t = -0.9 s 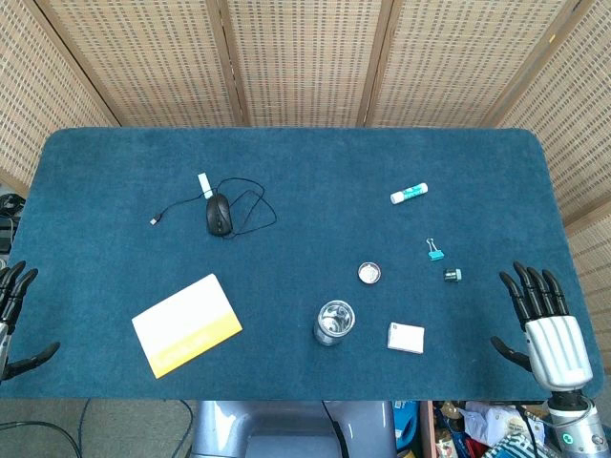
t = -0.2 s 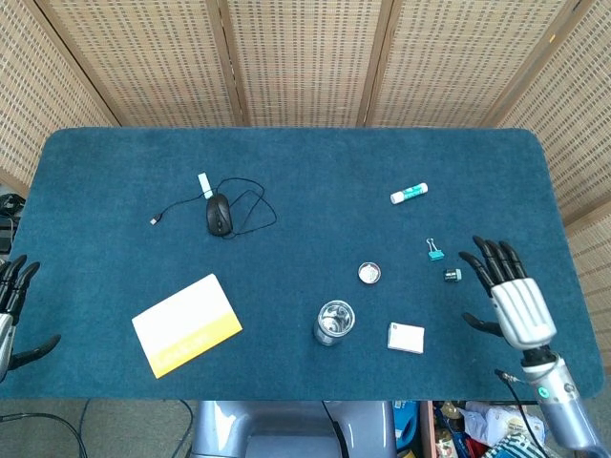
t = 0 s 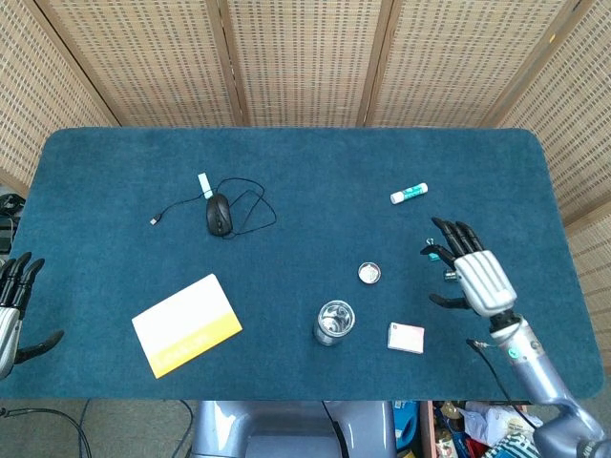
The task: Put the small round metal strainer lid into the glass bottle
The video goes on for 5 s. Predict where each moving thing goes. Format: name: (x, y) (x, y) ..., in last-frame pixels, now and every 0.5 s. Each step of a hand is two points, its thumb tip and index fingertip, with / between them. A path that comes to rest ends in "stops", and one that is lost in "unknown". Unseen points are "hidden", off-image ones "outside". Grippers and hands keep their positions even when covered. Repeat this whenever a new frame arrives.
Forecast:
round metal strainer lid: (369, 273) (369, 273) (369, 273) (369, 273) (369, 273) (369, 273) (369, 271) (371, 260) (386, 250) (375, 304) (354, 327)
right robot hand: (431, 297)/(421, 253) (382, 272)/(376, 246) (378, 273)/(375, 257) (377, 275)/(375, 260) (372, 274)/(371, 262) (370, 272)/(372, 267) (369, 270)/(371, 267) (371, 260)/(373, 256) (387, 250)/(390, 245) (376, 305)/(377, 300) (355, 326)/(355, 321)

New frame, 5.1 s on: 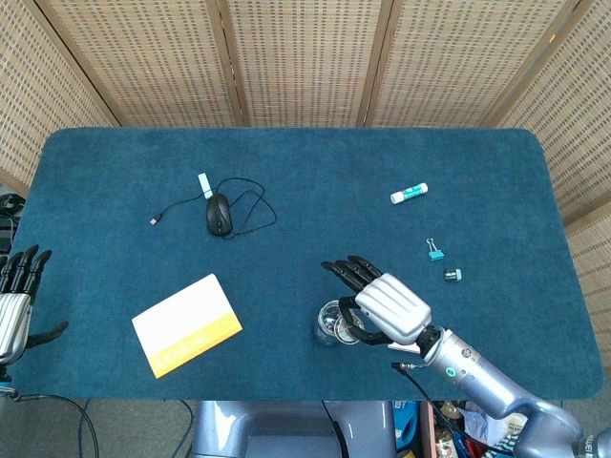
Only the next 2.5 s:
round metal strainer lid: (349, 329) (342, 318) (342, 314) (336, 318) stops
right robot hand: (350, 328)/(350, 323) (342, 318)/(343, 313) (342, 314)/(343, 309) (349, 327)/(311, 261) (358, 323)/(321, 255) (457, 311)/(452, 244)

